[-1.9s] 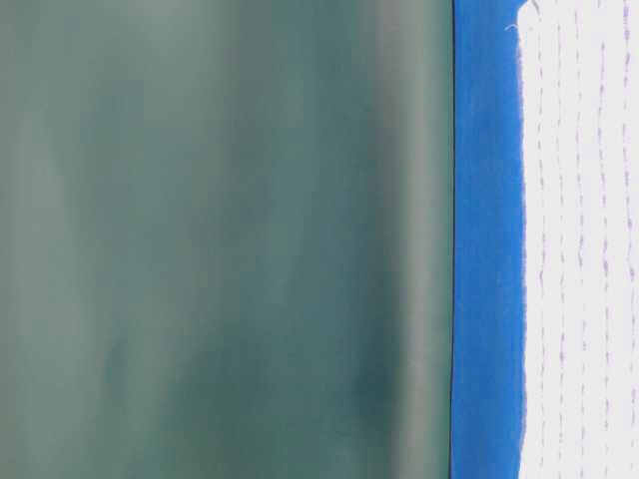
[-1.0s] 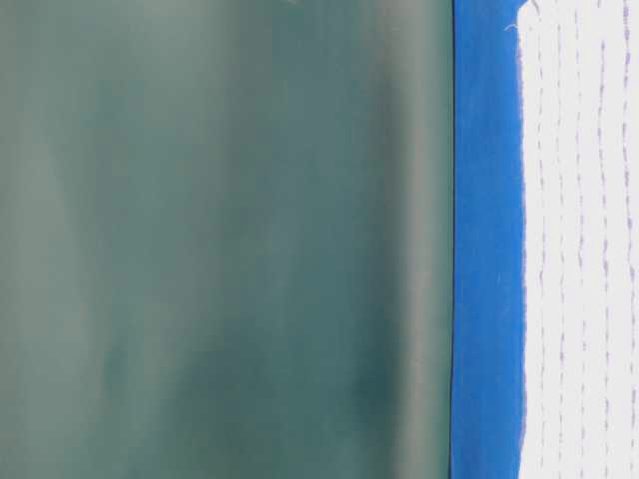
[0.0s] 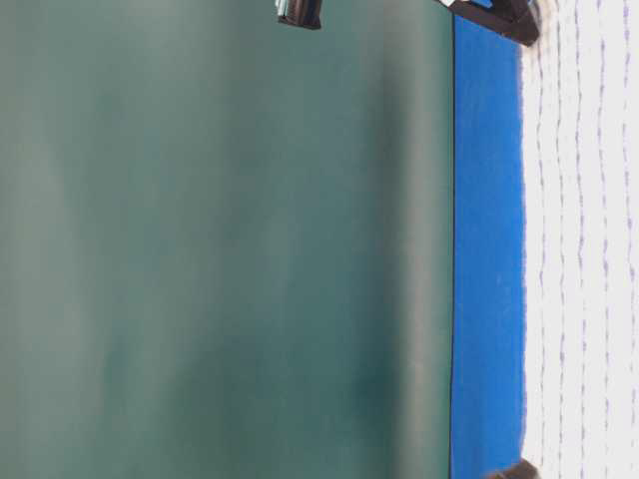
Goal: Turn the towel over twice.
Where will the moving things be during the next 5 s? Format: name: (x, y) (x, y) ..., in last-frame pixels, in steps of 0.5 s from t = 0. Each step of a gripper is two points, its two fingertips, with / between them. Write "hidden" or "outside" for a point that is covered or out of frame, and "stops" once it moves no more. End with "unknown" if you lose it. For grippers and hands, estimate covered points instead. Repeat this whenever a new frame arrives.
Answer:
white towel with blue stripes: (591, 244) (577, 244) (534, 248) (414, 261) (350, 268) (380, 263) (496, 248) (572, 239) (585, 239) stops
right gripper: (530, 45)/(537, 36) (501, 49)/(506, 41) (429, 57)/(433, 50) (295, 68)/(300, 61) (220, 51)/(225, 45) (224, 2)/(230, 0) outside outside outside outside outside
left gripper: (525, 460)/(537, 470) (494, 457)/(501, 466) (394, 445)/(399, 452) (241, 448)/(246, 454) (158, 453)/(164, 458) outside outside outside outside outside outside

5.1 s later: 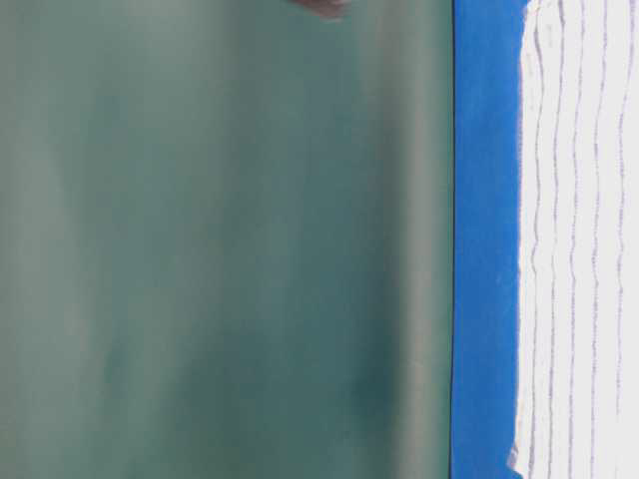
white towel with blue stripes: (587, 239) (587, 239) (587, 239) (587, 239) (587, 239) (585, 240) (574, 241) (535, 241) (449, 240) (372, 240) (369, 242)
right gripper: outside outside outside outside outside (532, 30)/(539, 19) (511, 35)/(516, 26) (455, 45)/(460, 37) (340, 60)/(345, 53) (237, 60)/(241, 53) (186, 42)/(191, 36)
left gripper: outside outside outside outside outside (528, 436)/(537, 444) (497, 427)/(504, 434) (437, 415)/(442, 422) (327, 399)/(332, 406) (235, 397)/(240, 404) (198, 412)/(204, 419)

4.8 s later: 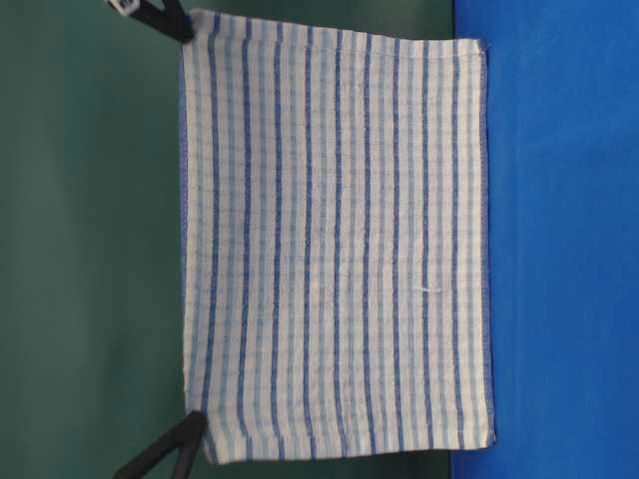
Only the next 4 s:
white towel with blue stripes: (335, 242) (421, 244) (525, 244) (578, 246) stops

